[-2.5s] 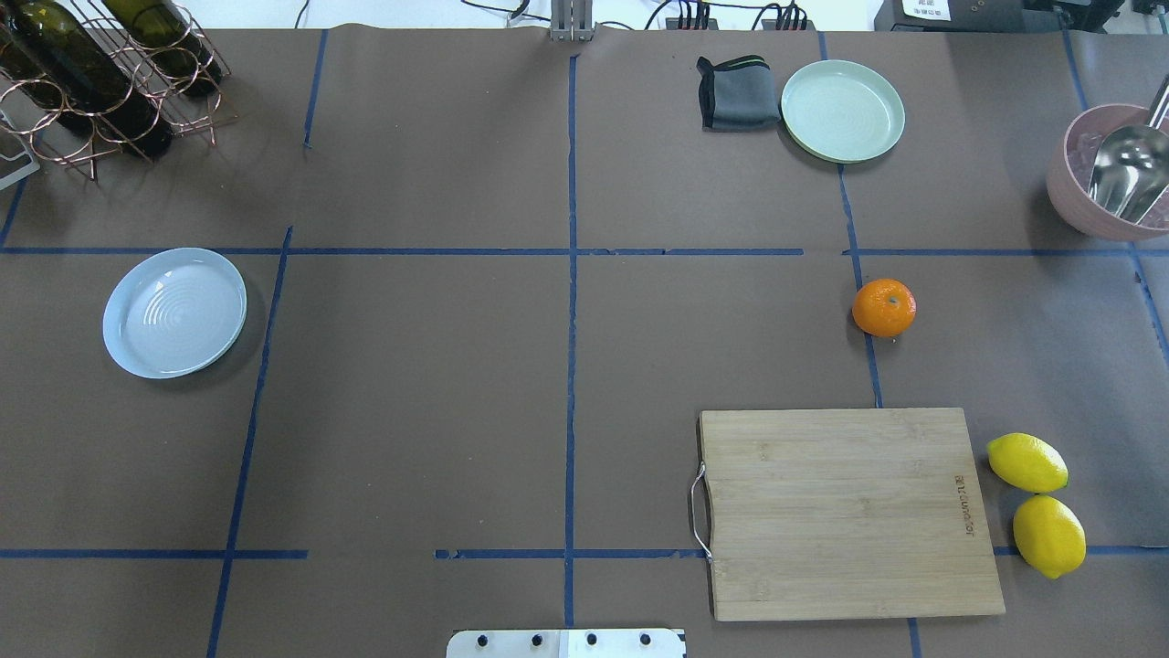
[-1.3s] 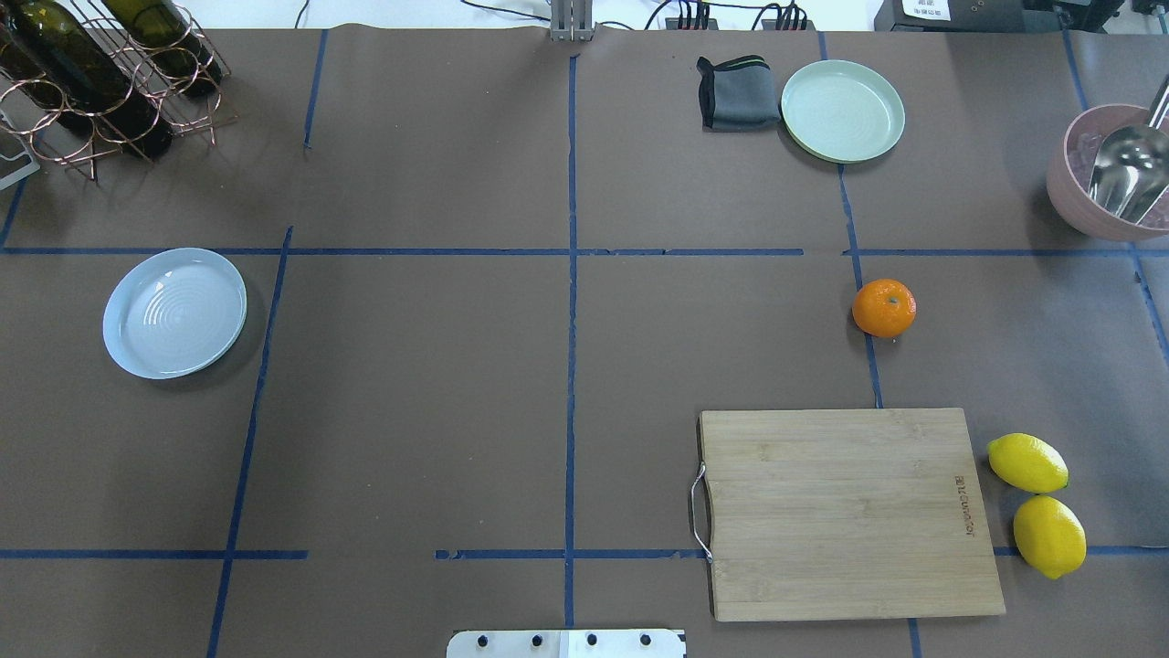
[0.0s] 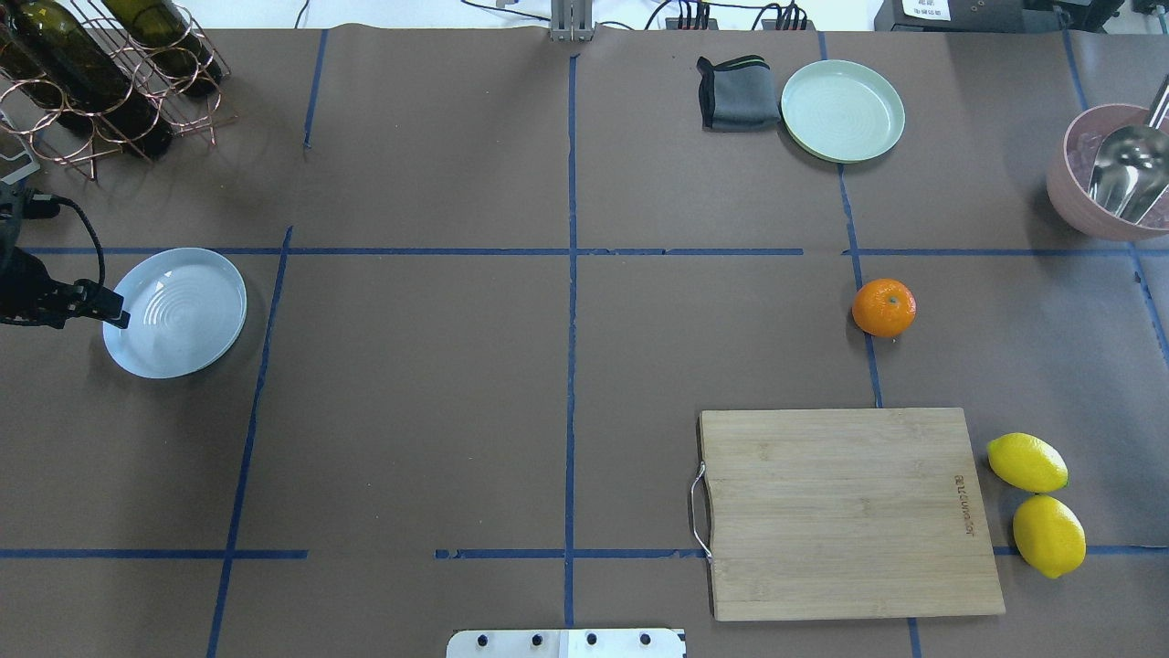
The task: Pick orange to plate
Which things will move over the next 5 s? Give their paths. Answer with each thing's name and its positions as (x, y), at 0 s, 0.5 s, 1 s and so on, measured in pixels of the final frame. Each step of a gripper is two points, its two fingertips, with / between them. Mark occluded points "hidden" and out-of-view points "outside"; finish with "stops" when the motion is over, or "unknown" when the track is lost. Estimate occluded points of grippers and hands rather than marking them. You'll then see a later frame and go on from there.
light blue plate: (175, 313) (175, 313) (174, 329) (263, 299) (476, 340) (533, 353) (557, 358) (577, 362) stops
robot's left gripper: (52, 318)/(114, 319) (69, 328)/(124, 329) (104, 332)/(110, 332) (173, 305)/(175, 305) (414, 349)/(415, 349) (492, 394)/(494, 393) (506, 377)/(507, 376) (507, 375)/(509, 374) (486, 372)/(533, 354) (487, 372)/(541, 348) (486, 372)/(542, 347)
robot's right gripper: outside outside outside outside outside outside outside outside (1052, 310)/(1110, 304) (900, 304)/(964, 303) (868, 302)/(933, 299)

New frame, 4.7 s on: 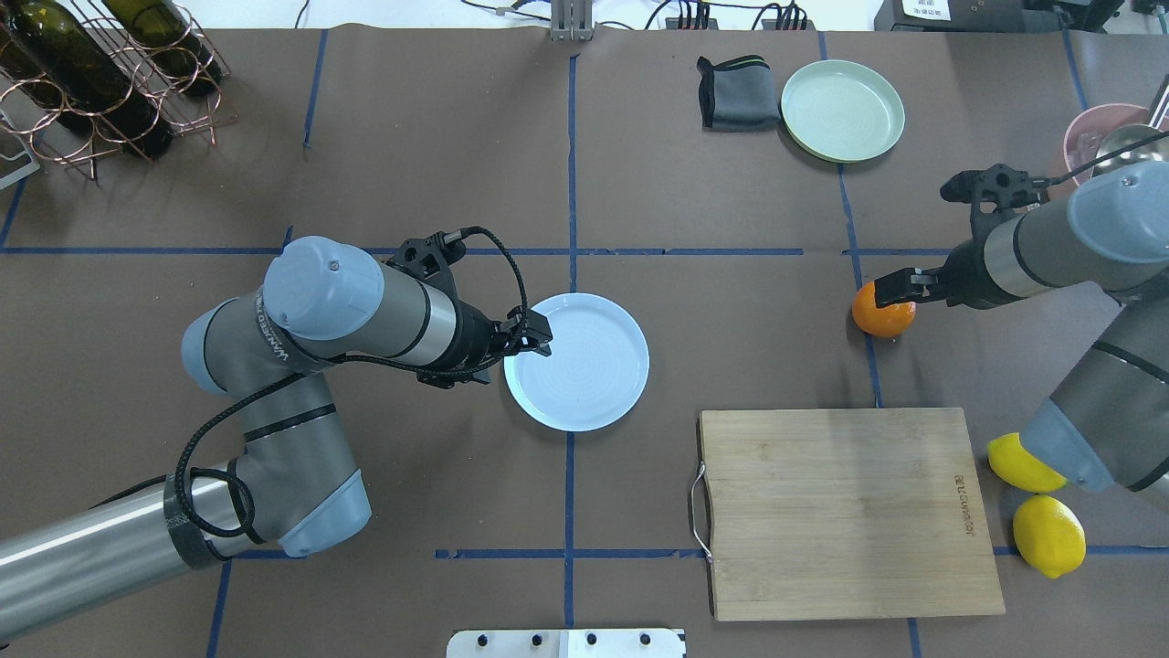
orange: (884, 307) (884, 307) (884, 307) (869, 303) (775, 307) (650, 331) (576, 359) (580, 364) stops
robot's left gripper: (486, 372)/(542, 347) (486, 371)/(543, 347) (469, 374)/(526, 349) (408, 355)/(466, 333) (269, 323)/(328, 320) (149, 303)/(207, 315) (125, 302)/(184, 315) (124, 303)/(184, 315) (124, 304)/(184, 316) (118, 307)/(178, 320) (61, 302)/(117, 326)
robot's right gripper: (878, 300)/(942, 299) (863, 304)/(927, 301) (850, 306)/(913, 302) (846, 304)/(901, 303) (742, 289)/(793, 299) (588, 330)/(641, 346) (550, 347)/(602, 362) (552, 351)/(605, 366) (555, 351)/(611, 366) (559, 343)/(627, 362) (654, 320)/(725, 344)

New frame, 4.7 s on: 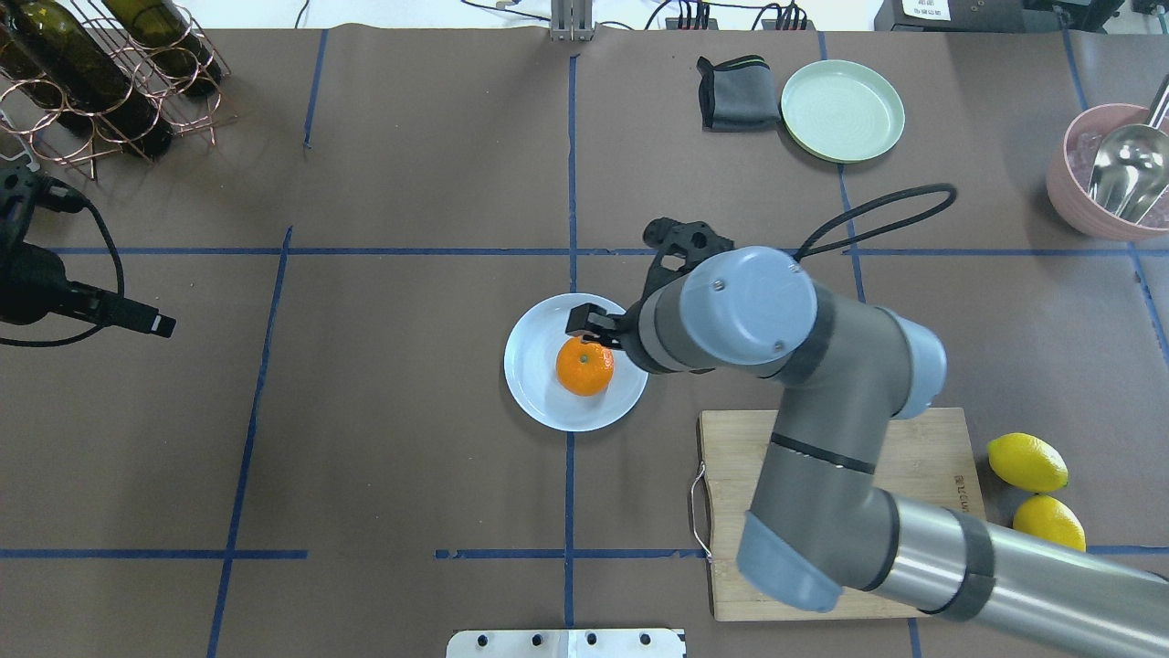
robot's left gripper: (105, 308)/(164, 325) outside/(52, 327) outside outside outside outside outside outside outside outside outside
robot's right gripper: (586, 336)/(656, 357) (744, 301)/(816, 322) (980, 278)/(1053, 279) outside outside outside stops

